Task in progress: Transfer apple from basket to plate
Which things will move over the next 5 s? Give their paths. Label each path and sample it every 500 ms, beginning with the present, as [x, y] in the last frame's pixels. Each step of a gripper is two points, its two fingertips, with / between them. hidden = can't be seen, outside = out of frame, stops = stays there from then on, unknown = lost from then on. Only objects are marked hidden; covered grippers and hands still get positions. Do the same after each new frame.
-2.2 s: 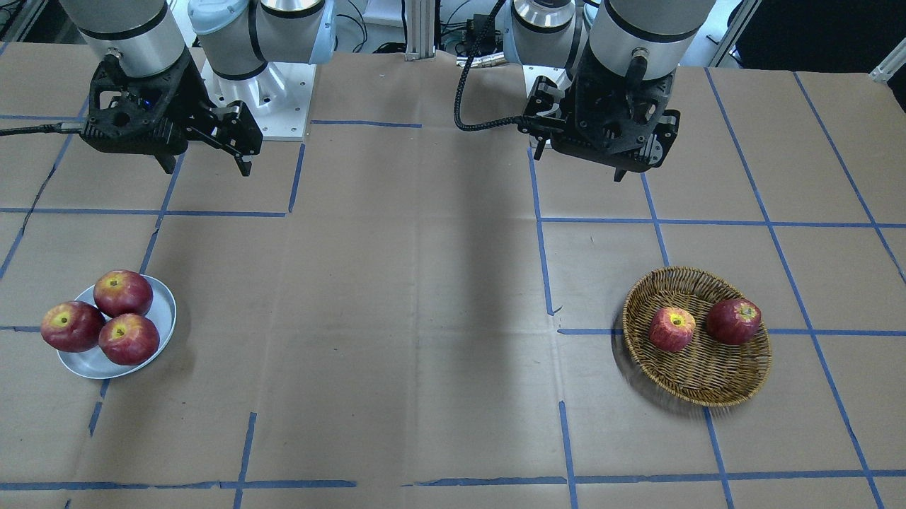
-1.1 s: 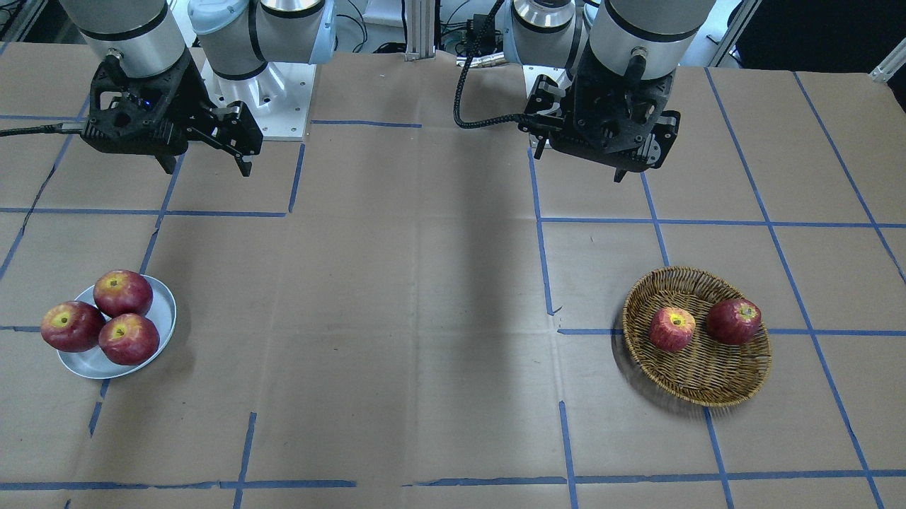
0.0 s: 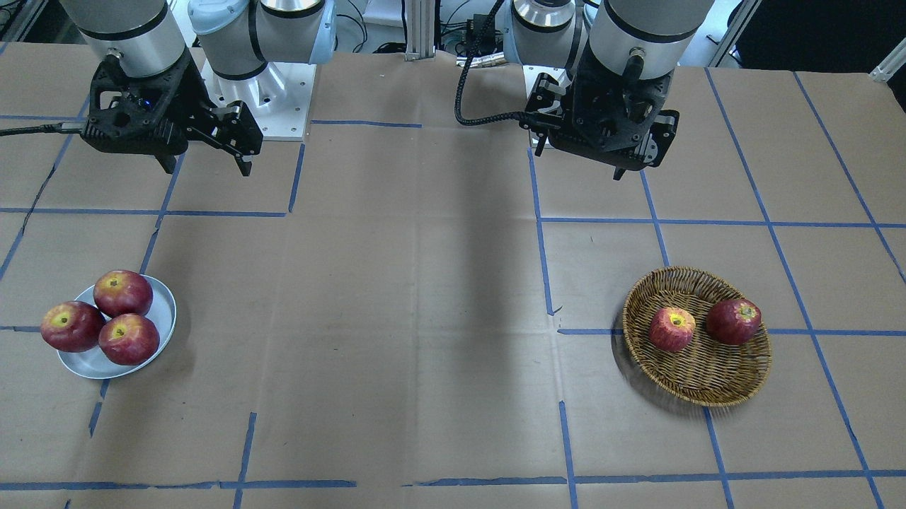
red-yellow apple: [672, 329] [672, 329] [672, 329] [672, 329] [672, 329] [672, 329] [672, 329] [672, 329] [672, 329] [672, 329] [653, 328]
robot's left gripper: [614, 174]/[543, 153] [628, 170]/[559, 150] [659, 179]/[592, 155] [687, 188]/[622, 160] [725, 203]/[665, 169] [739, 241]/[693, 211] [712, 302]/[664, 273] [708, 322]/[661, 293] [708, 339]/[660, 310] [695, 339]/[651, 310] [687, 337]/[647, 311]

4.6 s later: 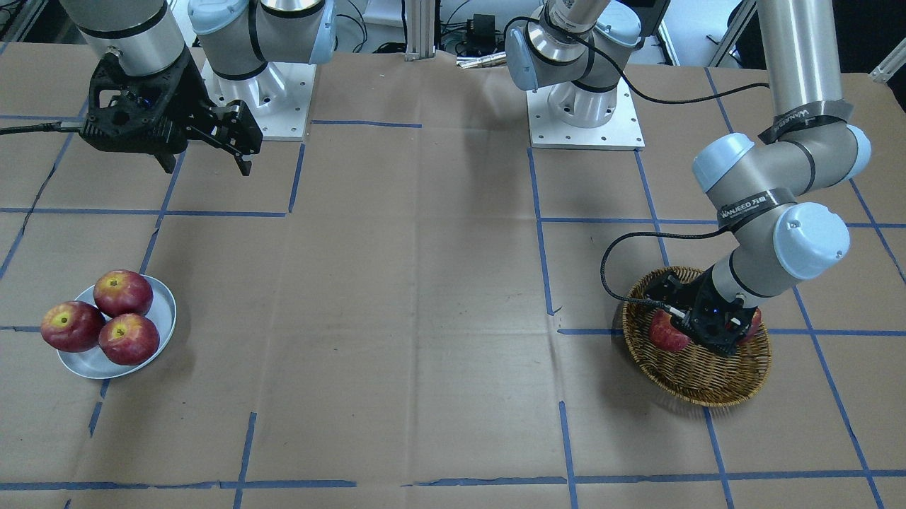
red-yellow apple: [672, 329] [650, 328] [627, 326] [567, 327] [470, 330] [428, 331] stops
robot's left gripper: [694, 339]/[650, 309] [687, 338]/[647, 311] [677, 334]/[648, 317] [572, 322]/[540, 310] [465, 325]/[435, 314] [440, 333]/[411, 321] [437, 334]/[408, 323] [443, 335]/[400, 319] [448, 332]/[397, 312] [531, 270]/[463, 250] [605, 201]/[529, 185]
robot's right gripper: [246, 171]/[176, 168] [246, 171]/[176, 168] [245, 171]/[176, 168] [246, 171]/[176, 169] [246, 171]/[176, 168] [246, 171]/[176, 168] [246, 171]/[176, 168] [246, 171]/[176, 168] [245, 172]/[176, 169] [247, 180]/[178, 177] [301, 221]/[233, 216]

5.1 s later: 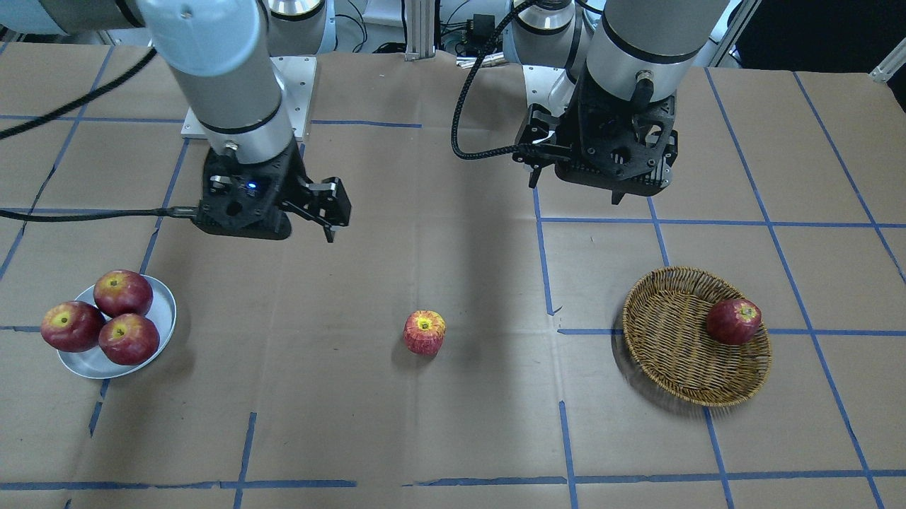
red-yellow apple: [425, 334] [425, 334] [425, 334] hidden hidden hidden hidden hidden [69, 294] [75, 307] [81, 310]
robot's left gripper: [610, 197]/[536, 182] [636, 182]/[569, 167] stops
robot's right gripper: [327, 234]/[260, 229] [413, 286]/[352, 280] [446, 323]/[389, 318] [453, 329]/[402, 325] [447, 335]/[400, 332] [436, 337]/[401, 334] [326, 311]/[285, 310] [150, 294]/[105, 298] [103, 294]/[62, 299] [106, 309]/[66, 314] [108, 315]/[69, 320]

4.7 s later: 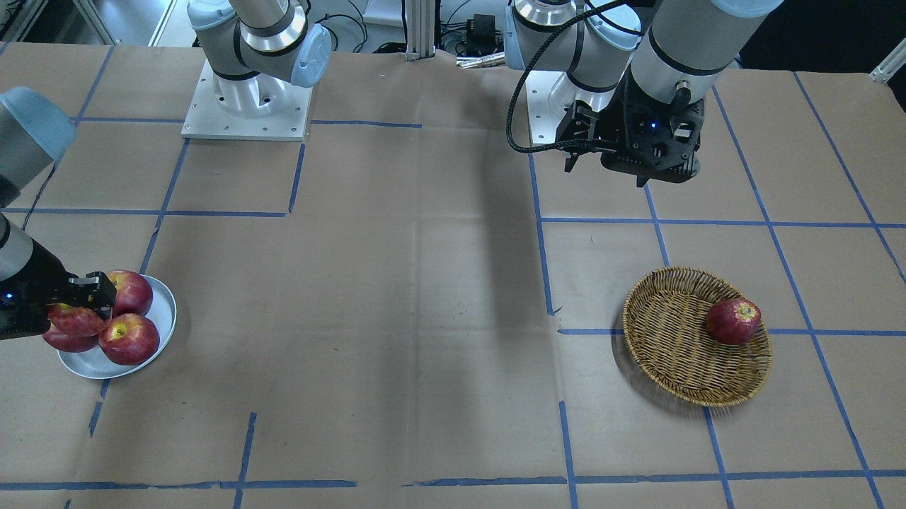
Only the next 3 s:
robot's right gripper: [106, 314]/[68, 320] [110, 313]/[68, 319] [112, 297]/[49, 305] [99, 260]/[30, 265] [175, 200]/[104, 201] [254, 170]/[186, 169] [260, 169]/[193, 168]

